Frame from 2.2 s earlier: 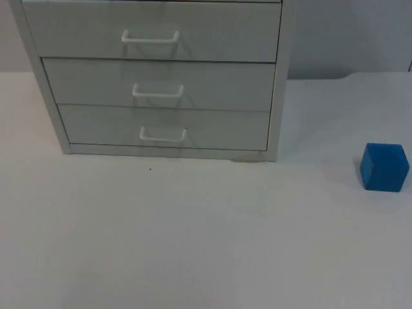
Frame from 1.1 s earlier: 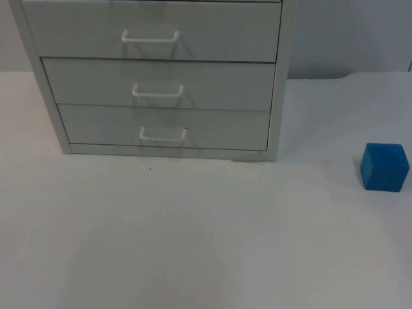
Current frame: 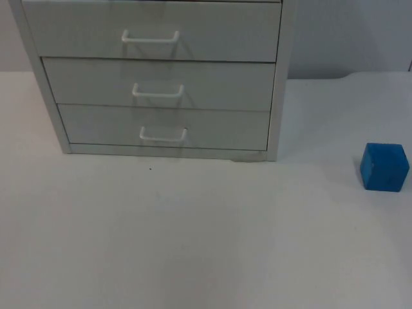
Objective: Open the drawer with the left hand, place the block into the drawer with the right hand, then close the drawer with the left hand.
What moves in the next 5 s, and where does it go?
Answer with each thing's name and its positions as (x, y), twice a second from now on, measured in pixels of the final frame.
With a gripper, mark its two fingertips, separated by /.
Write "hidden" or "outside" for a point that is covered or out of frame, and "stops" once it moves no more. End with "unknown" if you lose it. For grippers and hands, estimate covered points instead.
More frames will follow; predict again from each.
gray drawer with white handle: (164, 127) (164, 127) (164, 127) (164, 127) (164, 127) (164, 127) (164, 127) (162, 135) (159, 152) (157, 171) (156, 174)
robot's left gripper: outside (52, 47)/(81, 54) (171, 129)/(186, 174) (183, 151)/(172, 193) (169, 145)/(163, 181) (165, 145)/(161, 176) (168, 146)/(165, 175) (164, 154)/(164, 156) (150, 214)/(149, 218) (151, 248)/(150, 252) (148, 257)/(147, 260)

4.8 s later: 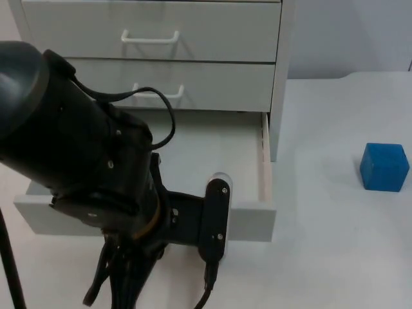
robot's left gripper: (147, 255)/(146, 259) (153, 253)/(147, 282) (154, 214)/(149, 263) (150, 159)/(164, 210) (43, 71)/(88, 102) outside outside outside outside outside outside
robot's right gripper: outside outside outside outside outside outside outside outside outside (404, 167)/outside (372, 171)/outside

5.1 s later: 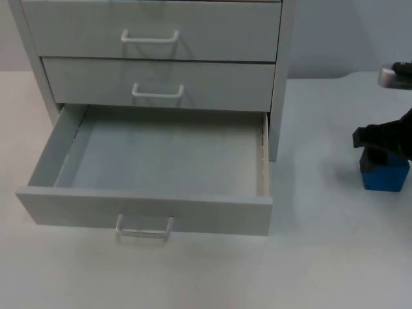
blue block: (384, 167) (378, 132) (372, 97) (343, 81) (235, 132) (205, 151) (205, 160) (205, 169) (205, 173) stops
robot's right gripper: (376, 173)/outside (399, 134)/outside outside (338, 77)/(376, 77) (214, 129)/(251, 125) (191, 157)/(224, 154) (191, 178)/(223, 176) (176, 144)/(225, 144) (209, 126)/(266, 116) (261, 177)/(319, 161) (347, 159)/(405, 152)

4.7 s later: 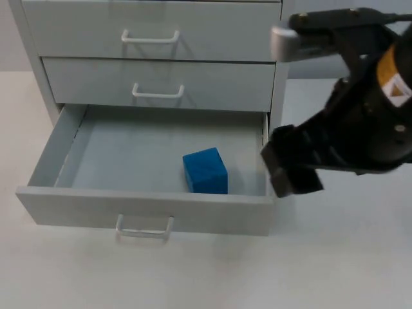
robot's left gripper: outside outside outside outside outside outside outside (96, 131)/(96, 131) (133, 188)/(133, 188) (149, 216)/(149, 216) (173, 226)/(173, 226)
robot's right gripper: (295, 181)/(354, 168) (409, 142)/outside outside outside outside outside outside outside outside outside outside

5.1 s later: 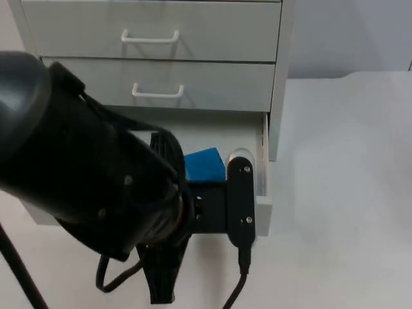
blue block: (205, 173) (208, 155) hidden hidden hidden hidden hidden hidden hidden hidden hidden
gray drawer with white handle: (154, 170) (158, 157) (161, 139) (163, 129) stops
gray drawer with white handle: (154, 30) (154, 30) (154, 30) (154, 30) (150, 37) (149, 37) (153, 26) (153, 27) stops
robot's left gripper: (174, 226)/(174, 226) (172, 188)/(172, 188) (164, 140)/(164, 140) (178, 124)/(178, 124) (171, 125)/(171, 125) (168, 138)/(168, 138) (176, 114)/(176, 114) (178, 113)/(179, 119) (177, 114)/(187, 150) (173, 115)/(183, 153) (152, 133)/(167, 170)

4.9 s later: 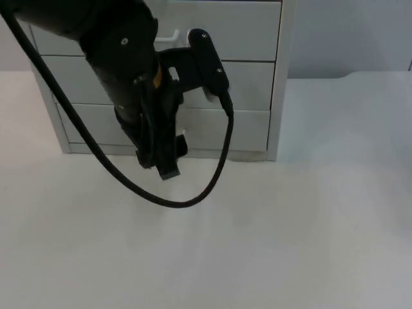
robot's left gripper: (154, 126)/(167, 164) (136, 135)/(162, 168) (95, 86)/(134, 117) (10, 35)/(60, 60) outside outside outside outside outside outside outside

